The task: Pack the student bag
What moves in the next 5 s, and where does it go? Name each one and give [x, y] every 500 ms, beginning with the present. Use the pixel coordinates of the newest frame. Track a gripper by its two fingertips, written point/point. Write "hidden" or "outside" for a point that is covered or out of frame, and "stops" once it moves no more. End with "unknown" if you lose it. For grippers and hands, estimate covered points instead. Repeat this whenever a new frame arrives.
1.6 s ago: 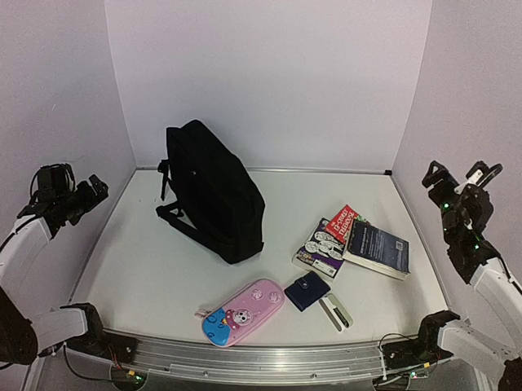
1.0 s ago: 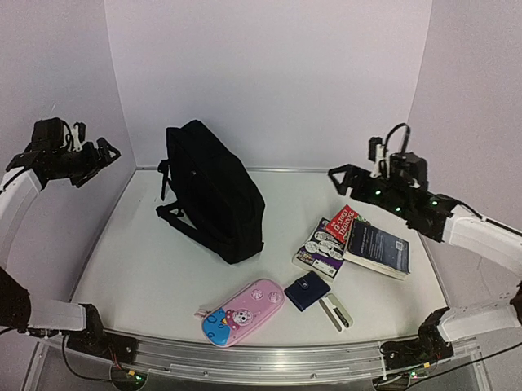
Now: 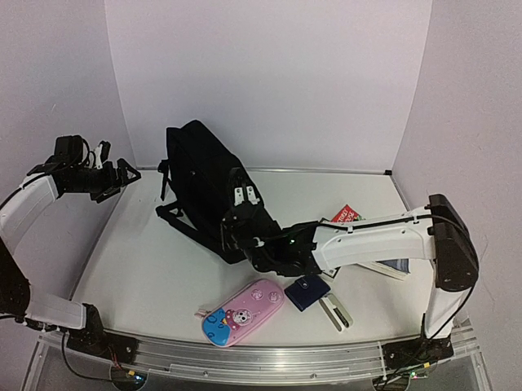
black backpack: [214, 194] [221, 197] [228, 200] [232, 201] [233, 202] [233, 203] [231, 207] [229, 212] stops
robot's left gripper: [120, 188]/[140, 175] [136, 176]/[152, 170] [147, 158]/[162, 153] [160, 155]/[170, 156] [173, 150]/[182, 152] [181, 157]/[181, 157] [173, 185]/[173, 185] [174, 192]/[174, 192] stops
robot's right gripper: [221, 228]/[227, 227] [238, 230]/[238, 230] [276, 220]/[276, 220] [278, 228]/[278, 228] [278, 228]/[278, 228] [288, 221]/[288, 221] [297, 186]/[297, 186] [286, 180]/[306, 178] [238, 228]/[249, 225] [228, 221]/[237, 220] [227, 218]/[227, 218]

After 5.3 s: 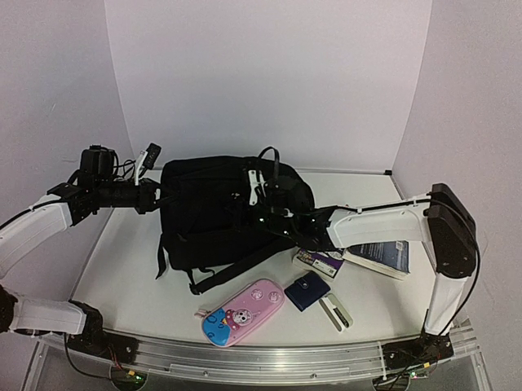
navy blue wallet: [308, 291] [308, 291] [308, 291] [308, 291] [308, 291] [308, 291] [307, 291] [300, 288] [294, 279] [294, 247] [274, 197]
robot's left gripper: [178, 195]/[178, 195] [181, 198]/[181, 198] [179, 198]/[181, 199] [171, 194]/[180, 199] [158, 181]/[175, 188] [158, 183]/[176, 188] [162, 186]/[177, 191] [163, 187]/[177, 191] [165, 186]/[177, 191] [185, 143]/[192, 146] [239, 179]/[245, 182]
robot's right gripper: [217, 218]/[217, 218] [164, 233]/[164, 233] [173, 242]/[190, 233] [226, 226]/[254, 219] [301, 247]/[322, 252] [316, 287]/[330, 292] [314, 294]/[326, 298] [307, 293]/[317, 296] [305, 288]/[305, 288] [311, 245]/[311, 245] [294, 197]/[294, 197]

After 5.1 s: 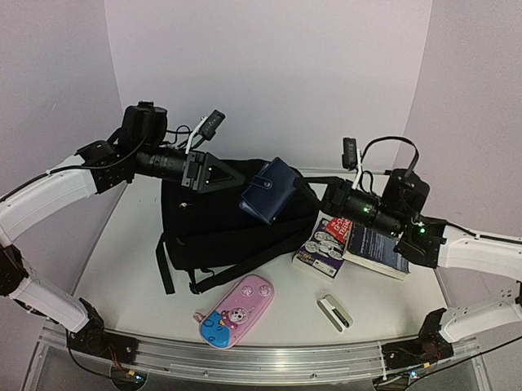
navy blue wallet: [271, 191] [249, 188] [243, 188] [229, 189] [220, 195] [213, 188] [222, 183] [215, 184] [210, 186] [215, 184] [220, 182]
robot's left gripper: [239, 179]/[245, 181] [245, 176]/[247, 174] [253, 180]/[253, 180] [236, 183]/[238, 184] [228, 188]/[229, 190] [221, 184]/[223, 187] [231, 178]/[233, 182] [222, 178]/[224, 182] [213, 191]/[215, 195] [221, 179]/[222, 184] [224, 187]/[225, 192]
robot's right gripper: [291, 194]/[291, 194] [271, 188]/[271, 188] [268, 190]/[268, 190] [280, 191]/[299, 199] [298, 220]/[316, 229] [300, 216]/[303, 217] [298, 216]/[298, 216] [295, 217]/[295, 217] stops

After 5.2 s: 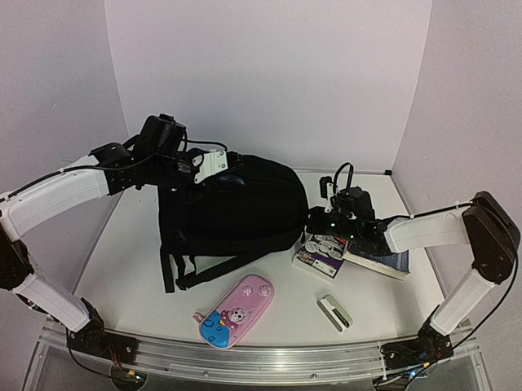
black backpack: [229, 204] [229, 202] [232, 201] [238, 194] [240, 194] [242, 193] [235, 196] [227, 200] stops
navy blue wallet: [221, 181] [215, 177] [211, 176] [197, 185] [199, 163] [200, 141] [199, 145] [198, 155] [189, 151] stops
robot's left gripper: [225, 181]/[226, 186] [220, 175]/[221, 181] [216, 178]/[217, 182] [203, 184]/[205, 189] [205, 142]/[207, 146] [206, 125]/[209, 127] [207, 140]/[210, 142] [205, 149]/[208, 150] [192, 140]/[195, 141] [193, 144]/[196, 145] [193, 145]/[196, 146]
robot's right gripper: [295, 222]/[295, 222] [294, 223]/[294, 223] [296, 224]/[296, 224] [302, 198]/[302, 198] [300, 184]/[314, 186] [302, 202]/[315, 212] [278, 212]/[290, 221] [270, 192]/[283, 201] [249, 188]/[261, 200] [232, 195]/[245, 207] [226, 199]/[236, 208]

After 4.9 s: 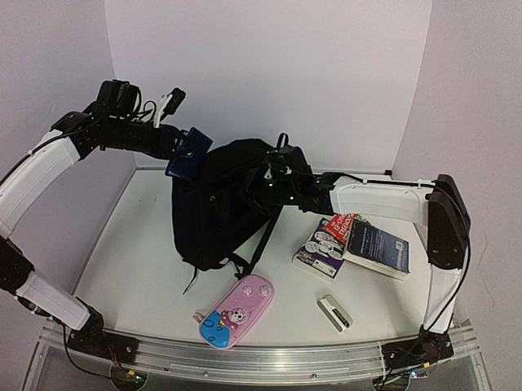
navy blue wallet: [189, 154] [188, 152] [191, 158] [193, 163] [193, 167] [192, 166] [209, 160] [239, 165] [244, 172] [248, 176] [243, 185]
robot's left gripper: [193, 145]/[196, 146] [193, 140]/[196, 141] [198, 142]/[200, 142] [198, 160]/[201, 161] [198, 161]/[201, 162] [197, 162]/[200, 163] [216, 127]/[219, 126] [243, 168]/[246, 168] [252, 154]/[255, 155] [254, 168]/[257, 171] [250, 180]/[253, 183]
robot's right gripper: [225, 196]/[236, 206] [230, 203]/[236, 208] [224, 193]/[234, 203] [219, 197]/[230, 208] [218, 202]/[229, 212] [223, 208]/[223, 208] [234, 211]/[234, 211] [238, 212]/[238, 212] stops

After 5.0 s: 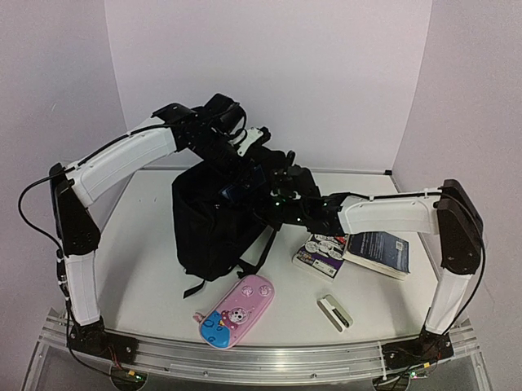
black backpack: [226, 208] [222, 211] [219, 216] [219, 217] [221, 218] [223, 217] [224, 216] [225, 216] [227, 216] [230, 215] [266, 200]
navy blue wallet: [243, 185] [235, 194] [232, 198] [231, 196] [230, 193] [233, 191] [237, 190] [237, 186] [235, 188] [237, 189] [226, 182]
robot's left gripper: [250, 180]/[254, 182] [244, 190]/[248, 192] [238, 196]/[242, 198] [231, 197]/[237, 199] [219, 198]/[235, 203] [218, 191]/[231, 192] [231, 195]/[233, 195] [232, 190]/[235, 189] [231, 196]/[233, 195] [232, 196]/[234, 195] [221, 193]/[223, 191]
robot's right gripper: [237, 215]/[237, 215] [238, 216]/[238, 216] [238, 217]/[238, 217] [239, 219]/[239, 219] [243, 216]/[243, 216] [243, 216]/[243, 216] [246, 214]/[246, 214] [246, 208]/[246, 208] [246, 208]/[246, 208] [248, 203]/[248, 203] [234, 187]/[234, 187]

